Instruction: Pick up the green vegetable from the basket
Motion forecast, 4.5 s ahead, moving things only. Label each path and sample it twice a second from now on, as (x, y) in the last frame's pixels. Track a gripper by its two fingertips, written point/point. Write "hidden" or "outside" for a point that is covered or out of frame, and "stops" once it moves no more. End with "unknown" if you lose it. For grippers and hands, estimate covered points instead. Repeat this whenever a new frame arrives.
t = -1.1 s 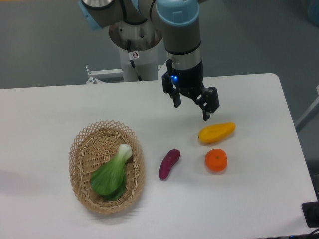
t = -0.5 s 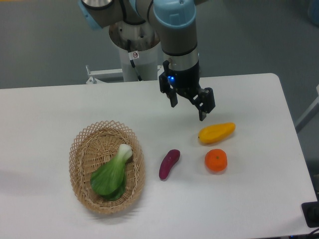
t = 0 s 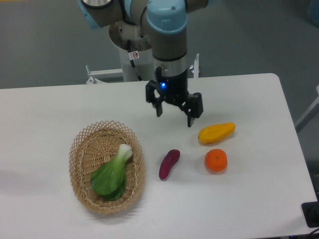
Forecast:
green bok choy: (111, 174) (111, 174) (111, 174) (111, 174) (111, 174) (109, 175) (109, 175) (124, 176) (154, 166) (188, 152)
gripper: (191, 123)/(162, 114) (160, 142)/(132, 133) (138, 155)/(114, 143) (129, 159)/(109, 145) (130, 162)/(110, 148) (124, 161)/(117, 156) (124, 160)/(118, 156) (138, 159)/(131, 155) (185, 147)/(177, 143) (217, 131)/(209, 127)

